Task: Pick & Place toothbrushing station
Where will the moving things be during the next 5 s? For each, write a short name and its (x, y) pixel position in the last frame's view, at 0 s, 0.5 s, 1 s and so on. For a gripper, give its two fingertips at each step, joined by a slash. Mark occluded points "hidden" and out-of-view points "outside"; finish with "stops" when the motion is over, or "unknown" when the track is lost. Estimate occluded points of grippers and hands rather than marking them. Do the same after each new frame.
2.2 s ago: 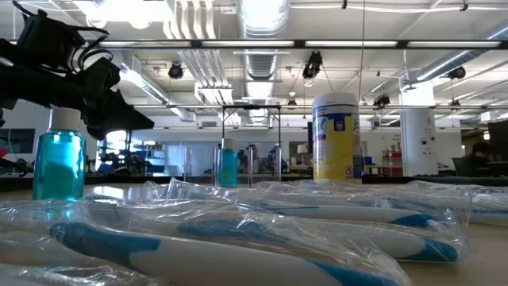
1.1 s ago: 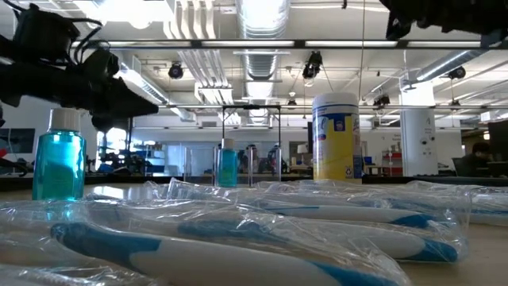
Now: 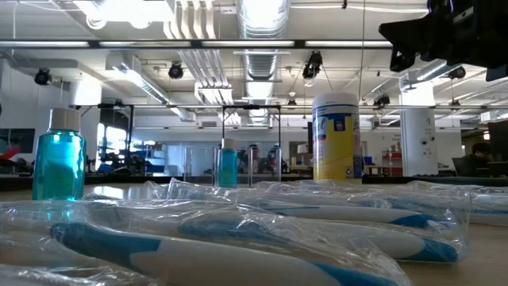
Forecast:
small blue mouthwash bottle: (60, 157) (60, 157) (60, 157) (60, 157) (60, 157) (60, 157) (60, 157) (60, 157) (60, 157) (65, 142) (80, 104)
robot's left gripper: outside outside (130, 39)/(129, 24) (89, 82)/(91, 66) (63, 107)/(67, 90) (59, 120)/(57, 105) (63, 128)/(60, 116) (64, 129)/(60, 119) (59, 140)/(54, 133) (68, 130)/(66, 126) (83, 88)/(79, 82)

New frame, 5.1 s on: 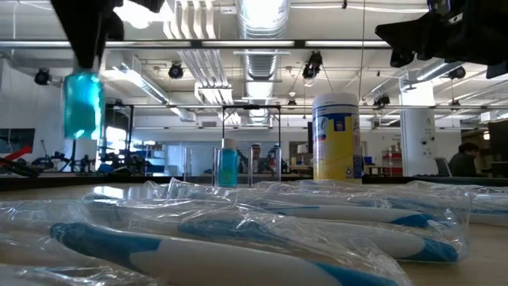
small blue mouthwash bottle: (83, 96) (118, 88) (153, 80) (192, 79) (225, 97) (243, 107) (247, 107) (246, 106) (246, 107) (245, 108) (244, 120)
robot's left gripper: (94, 72)/(90, 67) (139, 35)/(135, 31) (161, 59)/(158, 58) (193, 64)/(188, 66) (227, 86)/(222, 88) (246, 92)/(240, 95) (244, 92)/(243, 93) (237, 92)/(240, 91) (242, 94)/(243, 93) (246, 92)/(240, 94) (244, 109)/(236, 111)
robot's right gripper: (375, 29)/(375, 29) (375, 30)/(375, 31) (371, 49)/(371, 49) (371, 53)/(371, 54) stops

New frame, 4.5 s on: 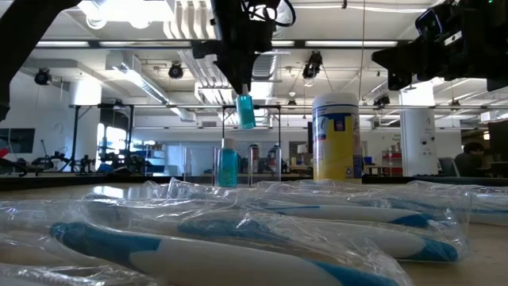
small blue mouthwash bottle: (245, 108) (244, 120) (243, 126) (241, 127) (241, 131) (242, 134) (244, 137) (245, 137) (247, 145) (252, 147) (256, 146)
small blue mouthwash bottle: (227, 164) (227, 164) (227, 164) (227, 164) (227, 164) (228, 164) (230, 164) (232, 164) (234, 164) (240, 164) (246, 164)
clear acrylic organizer: (233, 167) (233, 167) (233, 167) (233, 167) (233, 167) (233, 167) (236, 167) (238, 167) (240, 167) (246, 167) (252, 167)
robot's left gripper: (246, 92)/(240, 94) (244, 109)/(236, 111) (243, 112)/(234, 114) (243, 113)/(233, 115) (244, 114)/(234, 116) (245, 120)/(235, 121) (247, 121)/(237, 123) (248, 122)/(237, 124) (248, 132)/(238, 135) (253, 131)/(242, 135) (258, 130)/(247, 133)

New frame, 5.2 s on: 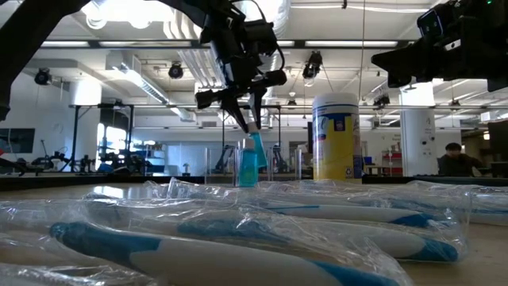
small blue mouthwash bottle: (257, 145) (259, 163) stops
robot's left gripper: (258, 129)/(247, 133) (265, 125)/(249, 131) (246, 57)/(240, 59) outside outside (156, 63)/(156, 63) (144, 94)/(144, 94) (144, 92)/(144, 92) (142, 102)/(142, 102) stops
robot's right gripper: (371, 59)/(371, 59) (371, 59)/(371, 59) (371, 59)/(371, 59) (371, 59)/(371, 59) (371, 58)/(371, 58) (371, 58)/(371, 58) (371, 50)/(371, 51) (364, 38)/(364, 38) (383, 53)/(383, 53) (401, 27)/(401, 28) (412, 17)/(411, 18)

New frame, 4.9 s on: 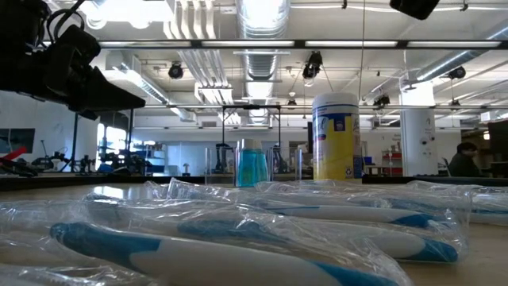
robot's left gripper: (142, 101)/(142, 101) (140, 104)/(140, 104) (138, 108)/(138, 108) (137, 108)/(136, 107) (135, 109)/(135, 109) (134, 111)/(134, 111) (133, 112)/(133, 112) (132, 113)/(132, 113) stops
robot's right gripper: (407, 10)/(406, 11) (402, 30)/(390, 40) outside/(406, 32) outside/(467, 30) outside outside outside outside/(477, 24) outside outside outside

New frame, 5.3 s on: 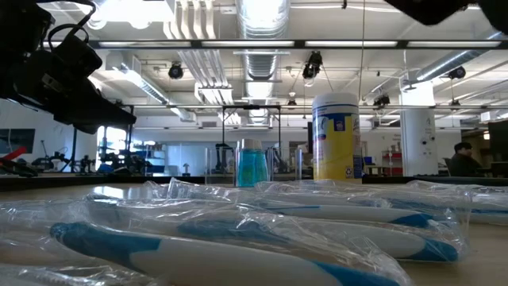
small blue mouthwash bottle: hidden hidden hidden hidden (410, 31) (294, 42) (273, 87) (262, 91) (279, 101) (274, 117) (267, 127)
robot's left gripper: (131, 117)/(131, 117) (130, 120)/(130, 119) (130, 121)/(130, 121) (130, 121)/(129, 121) (130, 122)/(129, 122) (130, 122)/(129, 122) (132, 118)/(132, 118) (140, 95)/(140, 95) stops
robot's right gripper: outside outside outside outside outside (292, 14)/(289, 20) (273, 74)/(271, 77) (264, 73)/(262, 75) (281, 84)/(280, 86) (273, 85)/(272, 87) (262, 117)/(262, 118)

